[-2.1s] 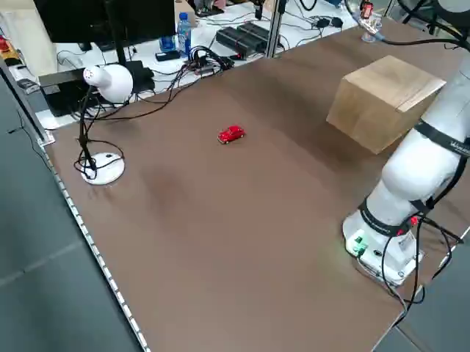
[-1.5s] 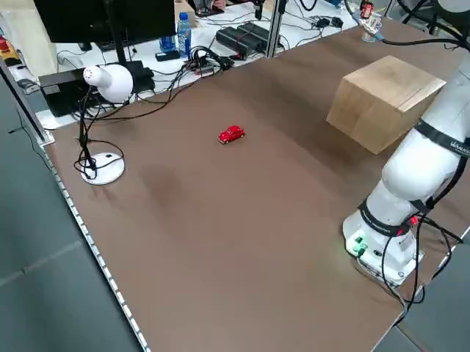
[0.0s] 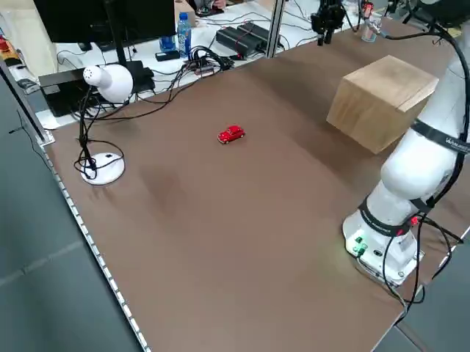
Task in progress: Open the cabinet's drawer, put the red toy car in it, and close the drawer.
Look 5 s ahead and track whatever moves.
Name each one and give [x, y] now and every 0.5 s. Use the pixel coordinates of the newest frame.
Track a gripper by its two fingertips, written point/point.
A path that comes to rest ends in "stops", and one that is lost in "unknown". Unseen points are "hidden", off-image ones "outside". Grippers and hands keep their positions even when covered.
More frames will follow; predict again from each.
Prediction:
black robot gripper: [320, 45]/[328, 43] [345, 62]/[350, 62] [347, 67]/[355, 65] [349, 72]/[361, 68] [349, 73]/[361, 69] [349, 74]/[360, 70] [349, 74]/[361, 70] [349, 75]/[361, 70] [349, 75]/[360, 71] stops

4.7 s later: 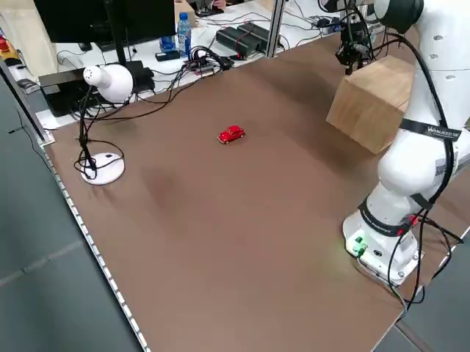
wooden drawer: hidden hidden [366, 82] [363, 81] [359, 79] [355, 77] stops
black robot gripper: [349, 75]/[359, 71] [349, 75]/[356, 71] [348, 75]/[354, 72] [348, 75]/[352, 72] [348, 75]/[352, 72] [347, 75]/[351, 73] [347, 74]/[351, 72] [347, 74]/[350, 71] [329, 70]/[334, 67] [299, 65]/[307, 60] [272, 73]/[279, 67]

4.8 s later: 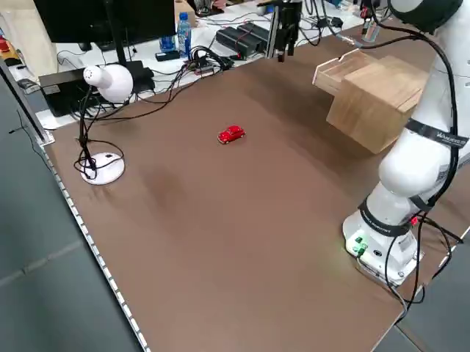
red toy car: [231, 134] [231, 134] [231, 134] [231, 134] [230, 133] [235, 125] [266, 87] [297, 69] [329, 63] [347, 63] [345, 69]
black robot gripper: [281, 62]/[290, 56] [260, 91]/[262, 83] [243, 118]/[238, 109] [240, 135]/[234, 127] [239, 135]/[232, 127] [243, 126]/[237, 120] [274, 88]/[268, 82] [305, 69]/[299, 64] [336, 64]/[329, 59] [354, 64]/[346, 59] [353, 68]/[345, 63]

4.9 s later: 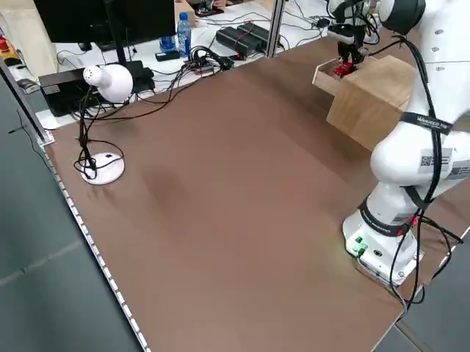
wooden drawer: [352, 75] [352, 75] [352, 75] [352, 75] [352, 75] [352, 75] [353, 75] [357, 77] [363, 80] hidden hidden
black robot gripper: [352, 70]/[344, 65] [353, 61]/[350, 56] [354, 53]/[355, 48] [355, 45]/[360, 40] [352, 48]/[356, 45] [352, 50]/[357, 48] [353, 52]/[358, 50] [355, 55]/[361, 53] [360, 58]/[366, 56] [363, 60]/[368, 58] [366, 62]/[371, 60]

